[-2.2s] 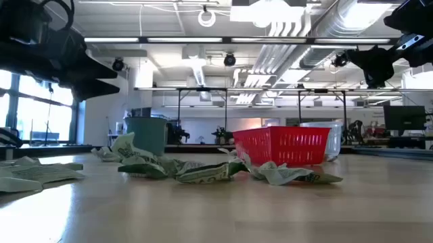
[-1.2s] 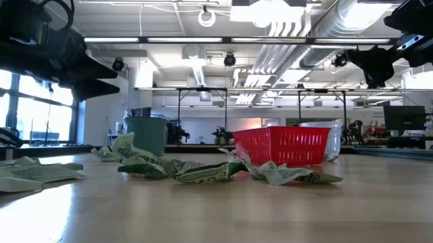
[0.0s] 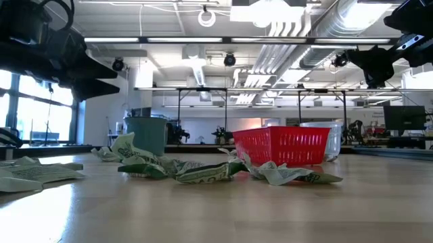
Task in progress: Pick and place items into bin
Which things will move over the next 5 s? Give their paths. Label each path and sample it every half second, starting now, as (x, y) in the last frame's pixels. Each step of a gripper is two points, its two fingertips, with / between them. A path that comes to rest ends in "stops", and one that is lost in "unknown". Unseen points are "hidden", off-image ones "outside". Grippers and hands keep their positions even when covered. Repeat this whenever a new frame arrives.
robot's left gripper: (121, 91)/(118, 76) (121, 90)/(120, 77) (120, 88)/(122, 54) (120, 88)/(123, 53) (120, 89)/(124, 55) (120, 89)/(124, 55) (118, 95)/(124, 61) stops
robot's right gripper: (384, 27)/(347, 58) (384, 27)/(347, 58) (384, 27)/(347, 58) (346, 56)/(335, 52) (342, 21)/(341, 55) (348, 19)/(347, 54) (342, 20)/(338, 56) (344, 101)/(365, 124) (334, 136)/(349, 139) (323, 160)/(330, 158) (320, 152)/(321, 152)

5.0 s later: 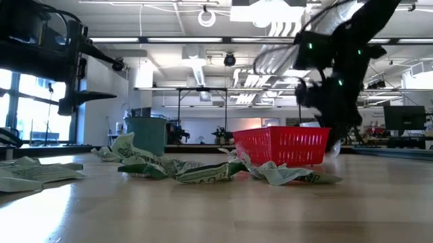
crumpled paper scrap: (327, 156) (281, 84) hidden hidden hidden hidden hidden hidden hidden hidden hidden
crumpled paper scrap: (105, 155) (105, 155) (105, 155) (105, 155) (105, 155) (105, 155) (105, 155) (105, 155) (106, 155) (149, 130) (221, 97)
robot's left gripper: (117, 98)/(124, 64) (118, 97)/(124, 64) (119, 92)/(122, 58) (122, 43)/(112, 3) (123, 57)/(123, 22) (100, 109)/(94, 99) (91, 138)/(102, 137) (93, 140)/(124, 138) (84, 159)/(115, 161) (109, 156)/(112, 156) (232, 92)/(234, 90)
robot's right gripper: (320, 152)/(321, 152) (278, 101)/(280, 107) (266, 80)/(271, 86) (277, 86)/(281, 89) (277, 86)/(280, 89) (281, 87)/(285, 90) (281, 88)/(285, 90) (281, 91)/(285, 90) (275, 90)/(279, 90) (290, 93)/(293, 91) (308, 56)/(314, 56)

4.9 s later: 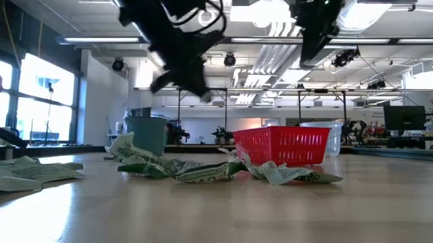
crumpled paper scrap: (206, 97) (250, 97) hidden hidden hidden hidden hidden hidden hidden hidden hidden
crumpled paper scrap: (112, 154) (112, 154) (112, 154) (112, 154) (112, 154) (113, 154) (144, 143) (222, 117) (269, 101) hidden hidden
robot's left gripper: (213, 99)/(214, 98) (276, 112)/(280, 107) (192, 124)/(210, 120) (106, 108)/(119, 116) (84, 142)/(116, 147) (93, 154)/(120, 157) (127, 156)/(129, 156) (238, 94)/(239, 92) (261, 124)/(266, 118) (218, 104)/(235, 92) (166, 81)/(183, 76)
robot's right gripper: (301, 62)/(306, 62) (327, 53)/(333, 52) (313, 51)/(317, 53) (311, 95)/(313, 99) (299, 95)/(302, 99) (295, 94)/(299, 98) (295, 92)/(299, 96) (314, 78)/(318, 81) (317, 81)/(318, 83) (292, 109)/(287, 106) (270, 140)/(275, 139)

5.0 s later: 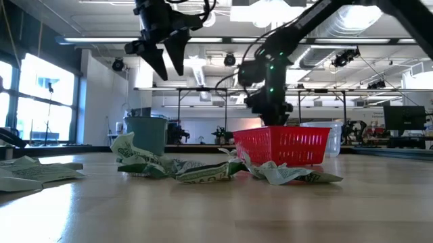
robot's left gripper: (166, 81)/(183, 76) (147, 83)/(162, 81) (146, 83)/(160, 82) (140, 82)/(154, 83) (142, 82)/(155, 83) (142, 82)/(155, 83) (142, 82)/(155, 83) (153, 84)/(166, 83) (157, 84)/(167, 83) (170, 82)/(181, 79) (170, 82)/(181, 79)
robot's right gripper: (270, 140)/(275, 139) (269, 152)/(278, 151) (273, 151)/(279, 151) (267, 148)/(268, 148) (267, 137)/(270, 137) (275, 155)/(279, 154) (267, 155)/(267, 155) (264, 103)/(264, 106) (260, 91)/(261, 96) (275, 134)/(280, 133) (282, 149)/(289, 147)

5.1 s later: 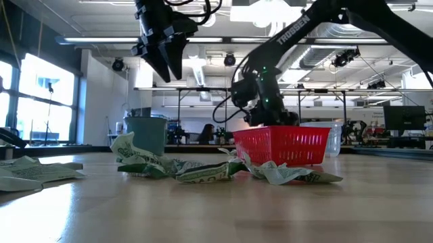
clear plastic container: (321, 140) (329, 139) (331, 139) (331, 139) (331, 139) (331, 139) (331, 139) (333, 139) (338, 139) stops
robot's left gripper: (169, 82)/(181, 79) (169, 82)/(181, 79) (169, 82)/(181, 79) (169, 82)/(181, 79) (169, 82)/(179, 80) (169, 82)/(180, 79) (168, 83)/(181, 79) (168, 83)/(181, 79) (168, 83)/(181, 79) (166, 83)/(178, 80) (150, 87)/(158, 85)
robot's right gripper: (283, 151)/(289, 149) (299, 159)/(304, 158) (289, 156)/(289, 156) (257, 99)/(257, 99) (289, 122)/(289, 126) (286, 130)/(293, 128) (295, 148)/(298, 145) (309, 155)/(313, 154) (316, 159)/(316, 158) (277, 137)/(277, 137) (265, 107)/(265, 110)

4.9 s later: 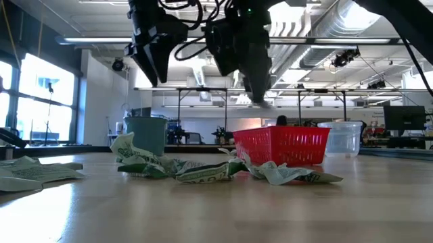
robot's left gripper: (155, 85)/(165, 83) (119, 91)/(123, 83) (42, 109)/(64, 94) outside/(38, 137) (14, 172)/(42, 170) (137, 139)/(140, 137) (238, 92)/(241, 88) (237, 107)/(251, 97) (78, 90)/(73, 80) outside (2, 173)/outside
robot's right gripper: (263, 100)/(264, 102) (240, 87)/(247, 94) (274, 88)/(287, 92) (291, 93)/(298, 91) (290, 94)/(296, 91) (298, 54)/(306, 53) (323, 35)/(333, 35) (322, 35)/(332, 35) (320, 35)/(327, 35) (312, 36)/(319, 36) (311, 37)/(319, 38)

